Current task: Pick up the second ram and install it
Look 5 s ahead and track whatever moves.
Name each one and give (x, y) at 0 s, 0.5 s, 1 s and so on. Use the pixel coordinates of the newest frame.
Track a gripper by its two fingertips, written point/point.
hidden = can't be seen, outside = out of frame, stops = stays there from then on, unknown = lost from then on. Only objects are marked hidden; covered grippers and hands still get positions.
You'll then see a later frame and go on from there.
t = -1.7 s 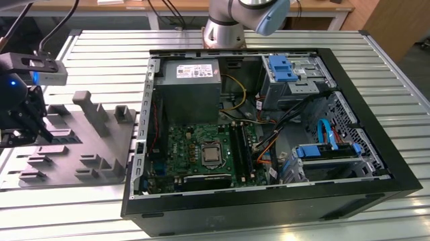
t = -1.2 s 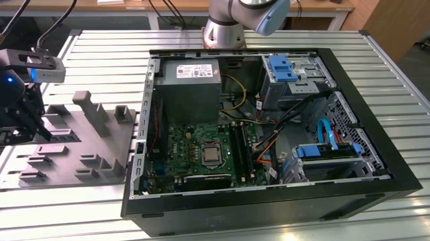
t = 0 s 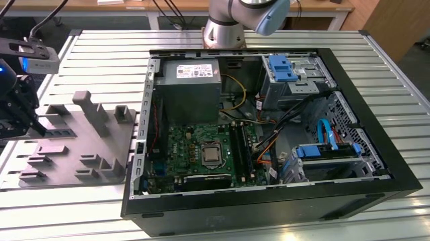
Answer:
RAM stick: (42, 133) (39, 131) (37, 129) (34, 127) (31, 124) (27, 121) (23, 117) (17, 111) (10, 105) (3, 97) (0, 94)
gripper: (44, 137)/(43, 139) (41, 135)/(40, 136) (39, 133)/(38, 134) (37, 130)/(36, 132) (34, 128)/(33, 130) (30, 125)/(29, 126) (26, 121)/(26, 123) (21, 116)/(20, 118) (14, 110)/(13, 112) (7, 103)/(6, 105) (2, 98)/(1, 100)

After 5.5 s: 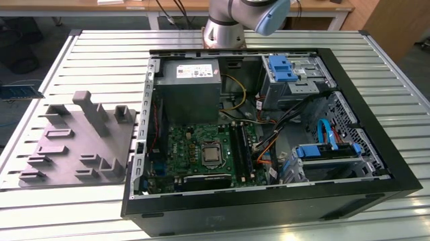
RAM stick: (0, 92) (2, 92) (6, 92) (19, 92) (30, 92) (40, 91) (50, 91) (61, 91) (77, 91) (92, 90) (107, 90)
gripper: (2, 98)/(1, 100) (3, 98)/(2, 100) (12, 98)/(11, 100) (25, 97)/(24, 99) (36, 97)/(35, 99) (46, 96)/(45, 98) (56, 96)/(55, 98) (71, 95)/(70, 97) (86, 95)/(85, 97) (101, 94)/(100, 96) (115, 94)/(115, 95)

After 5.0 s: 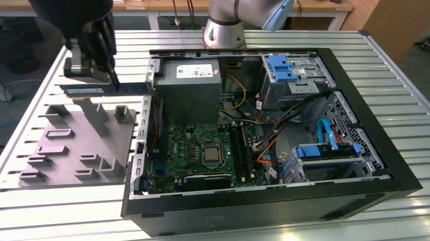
RAM stick: (107, 90) (124, 90) (138, 89) (151, 88) (163, 86) (176, 87) (189, 89) (201, 92) (208, 96) (216, 99) (223, 102)
gripper: (115, 94)/(115, 95) (130, 93)/(130, 95) (144, 93)/(144, 95) (159, 93)/(158, 95) (170, 89)/(170, 91) (183, 90)/(183, 92) (196, 93)/(196, 95) (209, 96)/(209, 98) (221, 99)/(221, 101) (228, 102)/(229, 103) (231, 105)/(232, 107)

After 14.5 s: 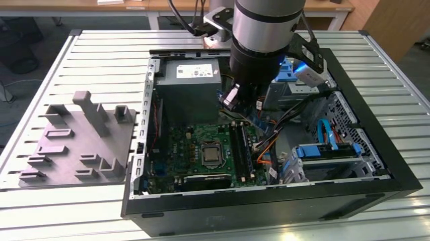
RAM stick: (242, 111) (243, 111) (244, 111) (245, 111) (246, 112) (247, 112) (248, 112) stops

